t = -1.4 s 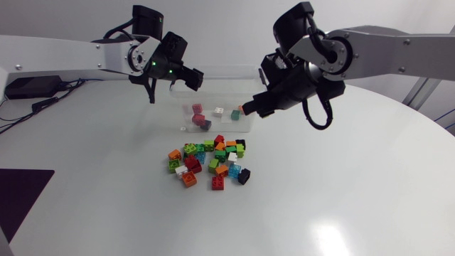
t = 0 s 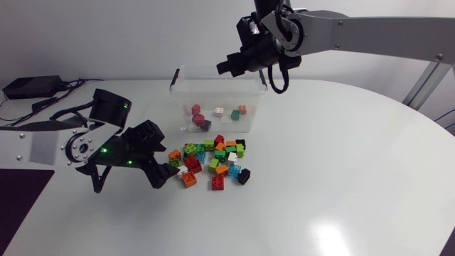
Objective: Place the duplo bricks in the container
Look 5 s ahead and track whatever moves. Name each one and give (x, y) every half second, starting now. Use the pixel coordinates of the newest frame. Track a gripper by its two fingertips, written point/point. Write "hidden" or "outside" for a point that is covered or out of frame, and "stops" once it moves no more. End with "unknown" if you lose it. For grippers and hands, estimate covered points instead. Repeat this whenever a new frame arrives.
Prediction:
lime green brick: (174, 166) (174, 166) (174, 166) (174, 166) (174, 166) (173, 169) (172, 173) (171, 178) (171, 162) (171, 147) (172, 127)
robot's left gripper: (166, 152)/(180, 176) (161, 161)/(171, 184) (161, 161)/(169, 184) (169, 155)/(174, 177) (171, 160)/(174, 178) (176, 166)/(178, 185) (177, 173)/(178, 186) (174, 179)/(175, 189) (167, 172)/(168, 183) (169, 156)/(171, 167) (173, 132)/(177, 142)
robot's right gripper: (229, 74)/(236, 71) (225, 68)/(236, 65) (226, 72)/(248, 65) (244, 100)/(268, 90) (254, 117)/(277, 106) (257, 126)/(280, 114) (258, 130)/(281, 118) (249, 148)/(271, 133) (242, 184)/(258, 165) (240, 184)/(252, 165) (241, 185)/(251, 169)

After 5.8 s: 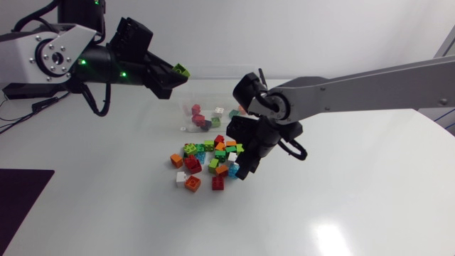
lime green brick: (181, 72) (189, 60) (196, 88) (209, 112) (215, 115) stops
black brick: (243, 171) (242, 146) (240, 113) (237, 84) (230, 73) (227, 73) hidden hidden hidden hidden (245, 125)
robot's left gripper: (181, 76)/(188, 83) (188, 62)/(196, 67) (191, 62)/(203, 69) (178, 68)/(200, 79) (163, 96)/(185, 114) (166, 130)/(182, 152) (171, 150)/(178, 177) (175, 164)/(176, 193) (180, 170)/(179, 197) (184, 175)/(182, 194) (181, 185)/(179, 196)
robot's right gripper: (243, 173)/(248, 164) (239, 152)/(245, 143) (235, 120)/(243, 113) (231, 83)/(240, 77) (226, 76)/(235, 71) (226, 77)/(234, 73) (225, 76)/(243, 66) (226, 96)/(249, 81) (238, 132)/(259, 114) (235, 163)/(253, 141) (239, 190)/(252, 168)

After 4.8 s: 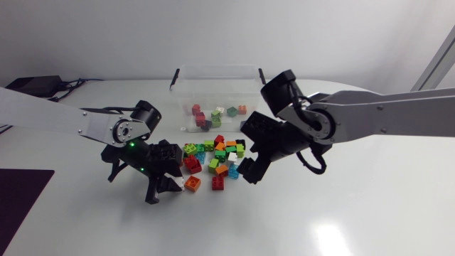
white brick: (179, 183) (175, 188) (169, 175) (171, 160) hidden hidden hidden (205, 117) stops
translucent blue brick: (234, 171) (234, 171) (234, 171) (234, 171) (237, 157) (239, 143) (242, 129) (237, 82) (232, 70) (228, 68) (230, 91)
robot's left gripper: (182, 182)/(181, 195) (178, 187)/(176, 197) (172, 174)/(170, 185) (173, 159)/(172, 171) (185, 117)/(187, 126) (195, 75)/(200, 81) (191, 67)/(203, 75) (169, 71)/(190, 85) (152, 103)/(170, 121) (154, 130)/(170, 149) (162, 143)/(176, 163)
robot's right gripper: (237, 178)/(252, 156) (235, 185)/(246, 164) (235, 185)/(243, 166) (233, 181)/(239, 168) (239, 177)/(243, 168) (242, 161)/(246, 151) (241, 142)/(246, 134) (235, 97)/(242, 91) (228, 83)/(236, 78) (224, 78)/(231, 73) (222, 78)/(236, 70)

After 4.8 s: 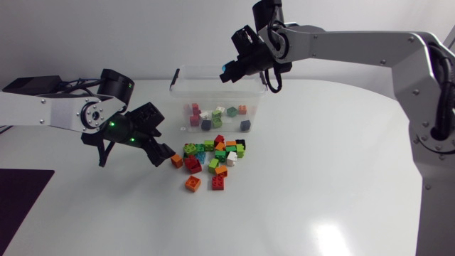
translucent blue brick: (227, 69) (236, 124) (236, 124) (236, 124) (236, 124) (236, 124) (236, 124) hidden hidden (236, 124) (236, 124)
orange brick: (176, 160) (176, 160) (177, 161) (177, 163) (176, 165) (175, 153) (172, 131) (173, 111) (179, 93) (192, 75) (201, 77)
robot's left gripper: (161, 138)/(175, 158) (164, 151)/(177, 171) (169, 152)/(181, 169) (172, 157)/(182, 171) (176, 164)/(180, 170) (171, 158)/(175, 165) (166, 137)/(171, 144) (168, 113)/(174, 119) (173, 96)/(179, 102) (188, 72)/(195, 78) (200, 65)/(208, 70)
robot's right gripper: (225, 78)/(233, 74) (223, 75)/(243, 64) (238, 92)/(261, 79) (249, 133)/(270, 118) (244, 164)/(261, 147) (238, 167)/(250, 149) (238, 173)/(246, 158) (232, 170)/(239, 155) (229, 172)/(234, 161) (237, 160)/(241, 152) (239, 143)/(244, 134)

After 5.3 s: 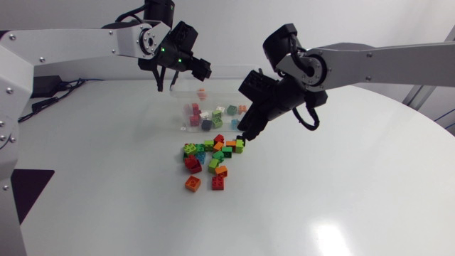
orange brick: (202, 95) (217, 119) stops
white brick: hidden (236, 85) (230, 69) (225, 59) hidden (223, 113) stops
lime green brick: (190, 149) (190, 149) (190, 149) (190, 149) (190, 149) (190, 149) (190, 149) (190, 149) (190, 144) (189, 135) (189, 126)
robot's left gripper: (195, 66)/(211, 75) (168, 63)/(191, 75) (154, 90)/(175, 106) (158, 111)/(174, 131) (169, 130)/(181, 151) (176, 134)/(186, 154) (186, 137)/(195, 156) (187, 144)/(195, 162) (190, 148)/(194, 157) (190, 153)/(193, 159) (187, 128)/(191, 135)
robot's right gripper: (239, 133)/(244, 125) (232, 98)/(239, 91) (223, 76)/(231, 70) (221, 70)/(229, 66) (219, 71)/(234, 64) (225, 75)/(246, 65) (238, 100)/(259, 89) (242, 115)/(263, 103) (245, 123)/(265, 111) (246, 123)/(267, 110) (247, 150)/(262, 134)

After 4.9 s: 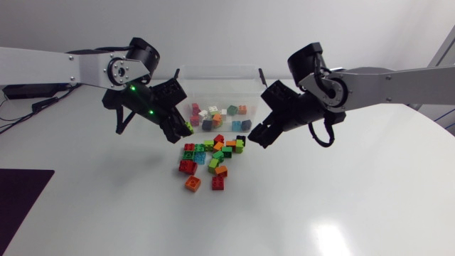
lime green brick: (188, 128) (192, 119) (196, 99) (194, 76) (196, 68) (202, 61) (206, 55) (211, 51) (213, 48) (215, 46) hidden
lime green brick: (240, 146) (240, 146) (240, 146) (240, 146) (236, 157) (235, 161) hidden hidden (237, 160) (243, 147) hidden
robot's left gripper: (187, 130)/(191, 138) (190, 121)/(195, 129) (195, 100)/(200, 107) (191, 78)/(198, 84) (193, 73)/(199, 78) (200, 64)/(206, 69) (204, 58)/(211, 62) (209, 54)/(216, 58) (211, 53)/(218, 57) (212, 49)/(219, 53) (203, 53)/(213, 57)
robot's right gripper: (247, 143)/(264, 128) (243, 158)/(255, 142) (237, 158)/(244, 140) (236, 161)/(241, 144) (239, 182)/(242, 164) (234, 173)/(242, 156) (231, 172)/(243, 157) (230, 166)/(243, 155) (234, 167)/(241, 161) (244, 150)/(251, 144) (250, 134)/(258, 128)

